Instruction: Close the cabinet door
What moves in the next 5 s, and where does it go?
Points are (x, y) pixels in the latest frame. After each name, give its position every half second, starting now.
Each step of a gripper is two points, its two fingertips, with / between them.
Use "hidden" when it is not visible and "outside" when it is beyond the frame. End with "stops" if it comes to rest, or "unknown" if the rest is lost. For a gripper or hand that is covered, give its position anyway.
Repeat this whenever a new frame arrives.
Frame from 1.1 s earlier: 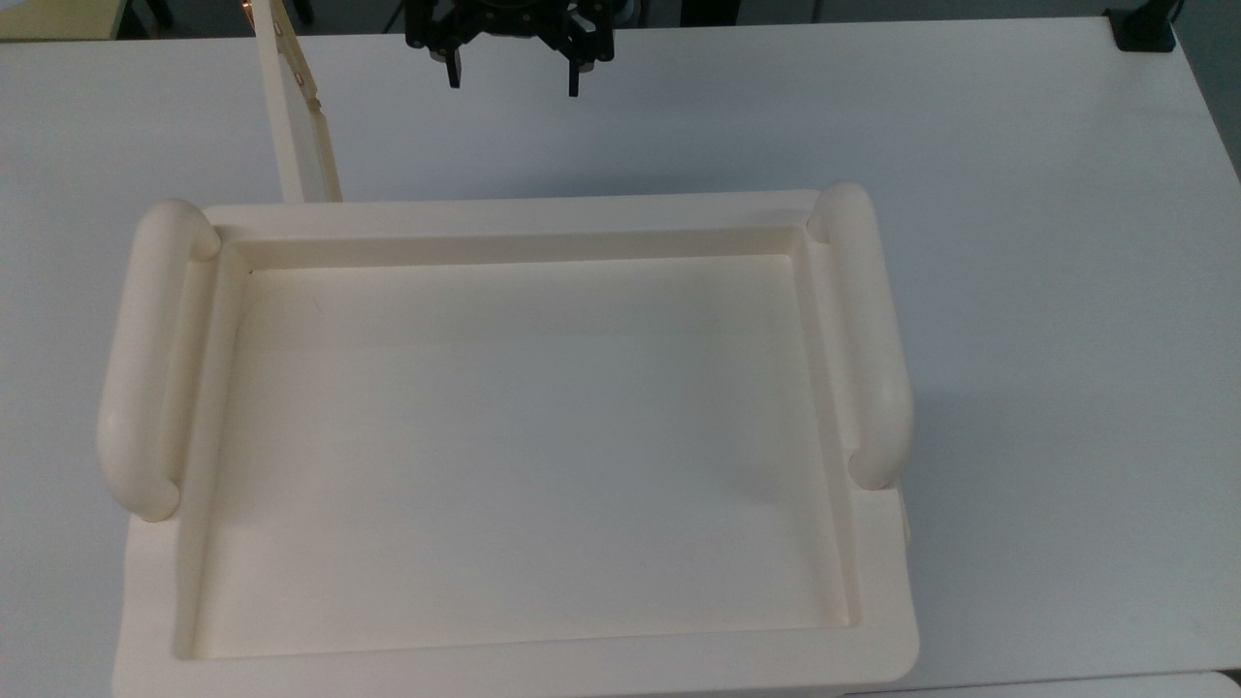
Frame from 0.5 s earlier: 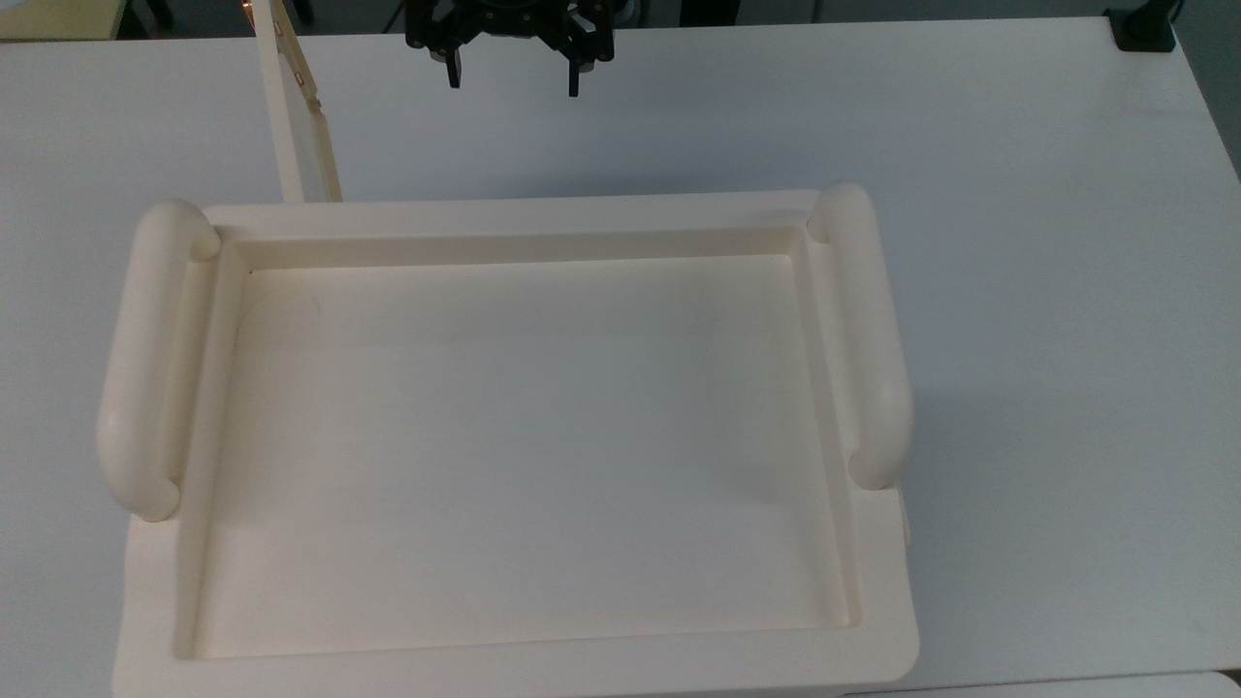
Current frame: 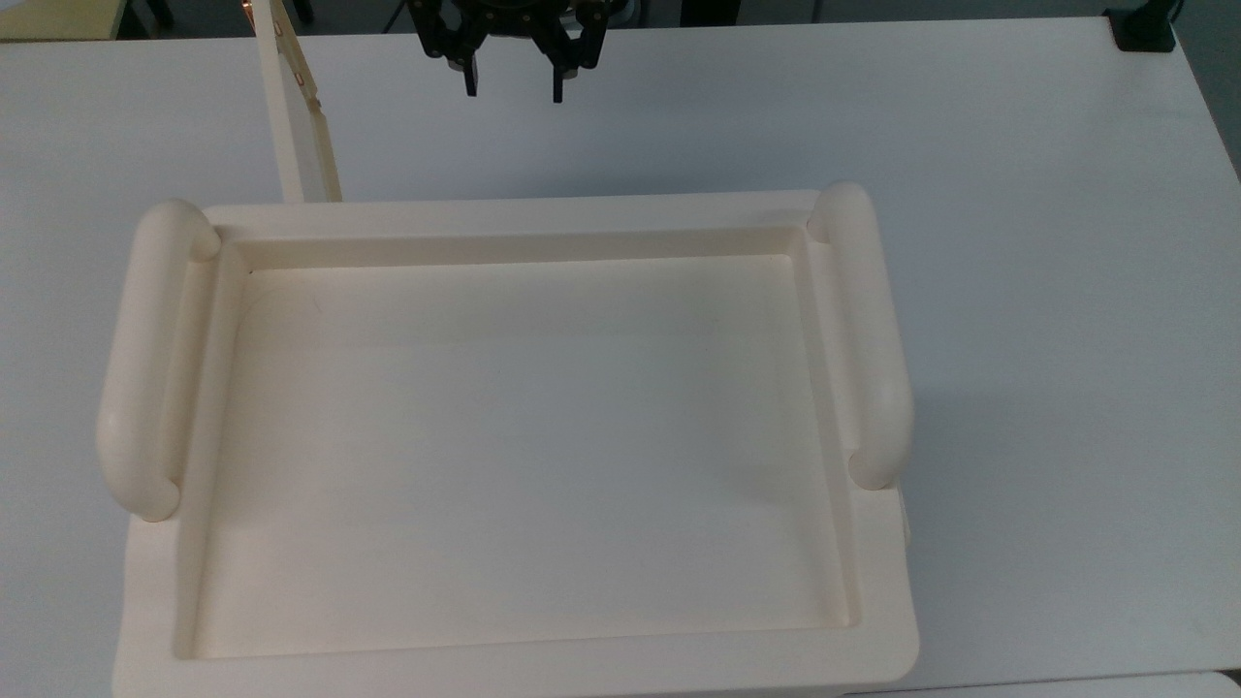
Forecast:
white cabinet door: (299, 116) (299, 116) (299, 116) (299, 116) (299, 116) (314, 119) (413, 171) (527, 237) hidden hidden hidden
gripper: (477, 95)/(555, 100) (516, 103)/(517, 103) (499, 65)/(500, 65) outside outside (181, 39)/(182, 40) (424, 60)/(425, 60) (468, 69)/(469, 69) (510, 117)/(510, 117) (583, 216)/(584, 216) (605, 242)/(606, 242)

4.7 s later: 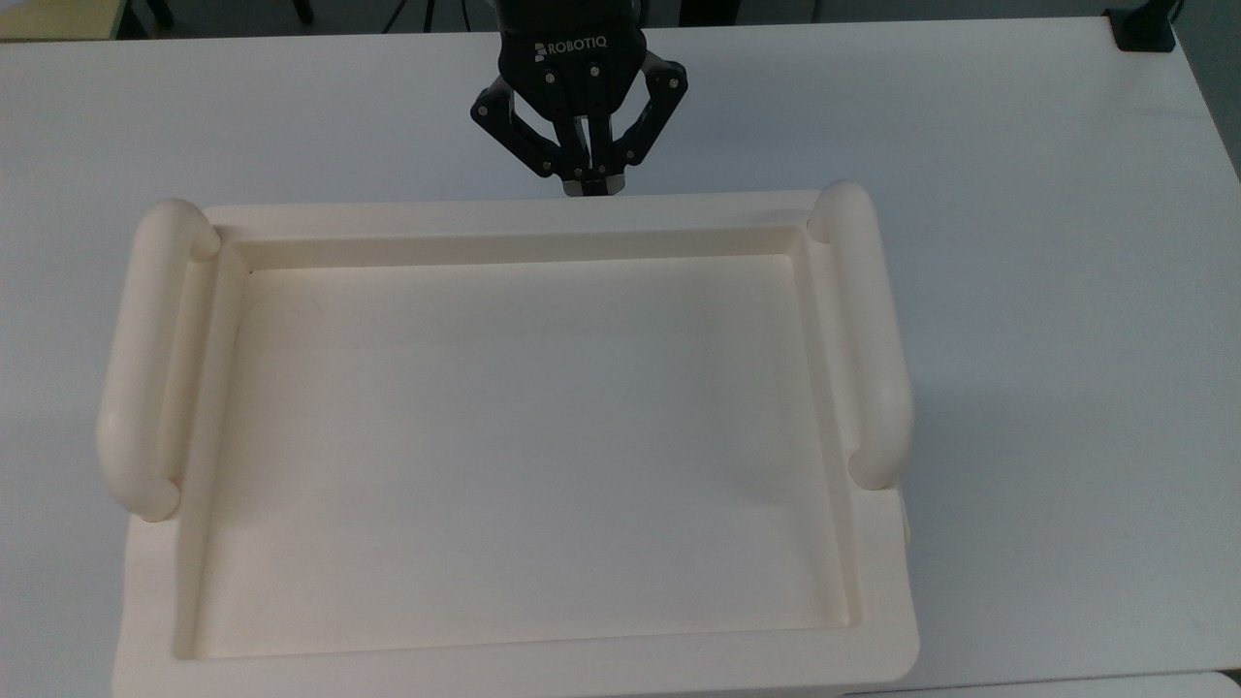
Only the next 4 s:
gripper: (602, 231)/(603, 230) (603, 250)/(604, 250) (601, 258)/(602, 258) (581, 315)/(582, 315) (540, 300)/(541, 300) (499, 170)/(500, 170) (496, 83)/(531, 83) (433, 71)/(542, 77) (431, 71)/(540, 77)

